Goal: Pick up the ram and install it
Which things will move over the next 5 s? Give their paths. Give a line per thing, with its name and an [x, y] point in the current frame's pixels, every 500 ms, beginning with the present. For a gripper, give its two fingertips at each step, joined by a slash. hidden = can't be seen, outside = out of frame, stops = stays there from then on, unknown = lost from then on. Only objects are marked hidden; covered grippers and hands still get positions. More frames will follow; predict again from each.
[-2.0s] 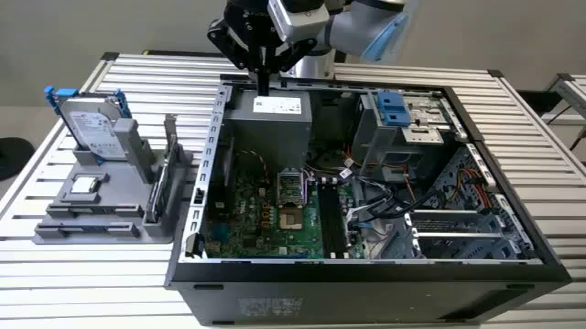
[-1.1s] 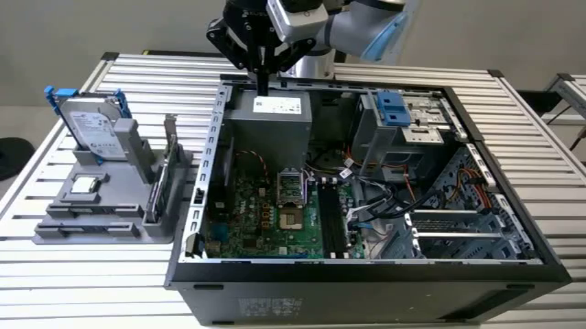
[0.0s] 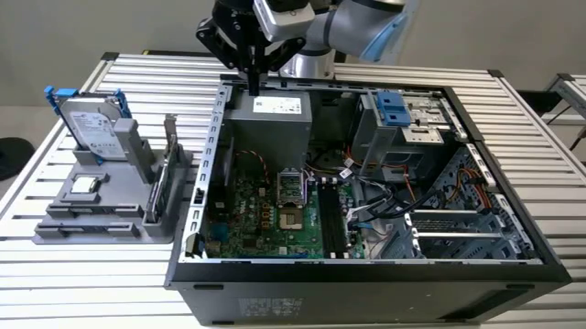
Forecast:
gripper: [254, 92]/[254, 92] [248, 92]/[248, 92] [241, 91]/[241, 91] [236, 91]/[236, 91] [231, 91]/[231, 91] [227, 91]/[227, 91] [223, 91]/[223, 91] [218, 91]/[218, 91] [214, 90]/[214, 90] [209, 90]/[209, 90] [205, 90]/[205, 90]

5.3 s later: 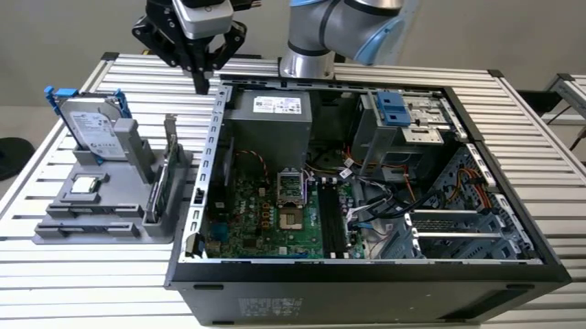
gripper: [202, 90]/[202, 90] [198, 90]/[198, 90] [194, 90]/[194, 90] [189, 90]/[189, 90] [183, 90]/[183, 90] [177, 89]/[177, 89] [171, 89]/[171, 89] [164, 89]/[164, 89] [158, 89]/[158, 89] [152, 89]/[152, 89] [145, 89]/[145, 89]

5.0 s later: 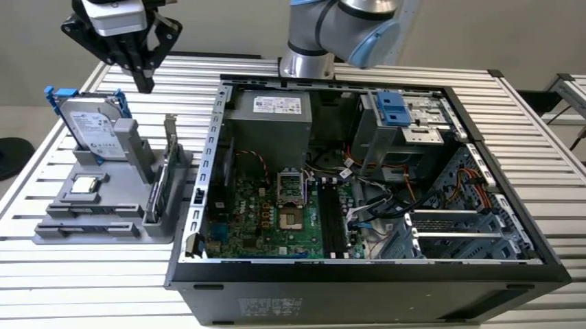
gripper: [145, 89]/[145, 89] [138, 88]/[138, 88] [132, 88]/[132, 88] [125, 88]/[125, 88] [118, 88]/[118, 88] [112, 88]/[112, 88] [105, 87]/[105, 87] [98, 87]/[98, 87] [92, 87]/[92, 87] [86, 87]/[86, 87] [80, 87]/[80, 87]

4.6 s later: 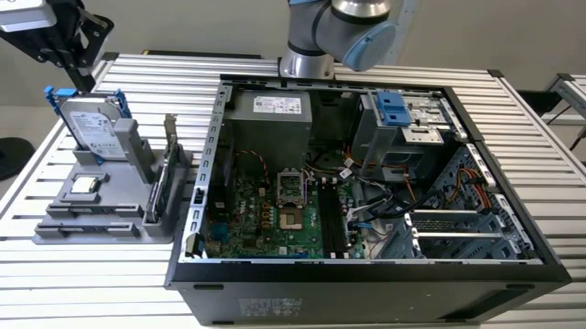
gripper: [84, 87]/[84, 87] [79, 87]/[79, 87] [78, 87]/[78, 87] [78, 87]/[78, 87] [77, 89]/[77, 89] [75, 91]/[75, 91] [73, 94]/[73, 94] [70, 96]/[70, 96] [65, 100]/[65, 100] [61, 102]/[61, 102] [58, 104]/[58, 104]

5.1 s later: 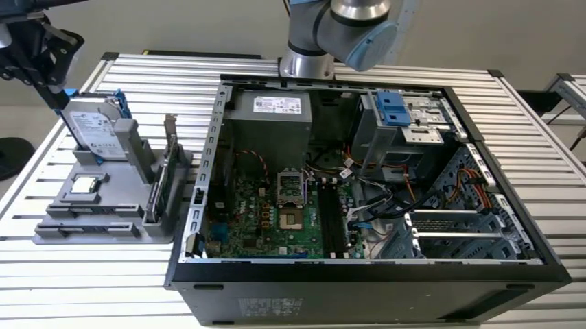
gripper: [57, 104]/[57, 104] [54, 106]/[54, 106] [52, 107]/[52, 107] [49, 109]/[49, 109] [45, 111]/[45, 111] [41, 114]/[41, 114] [39, 117]/[39, 117] [38, 120]/[38, 120] stops

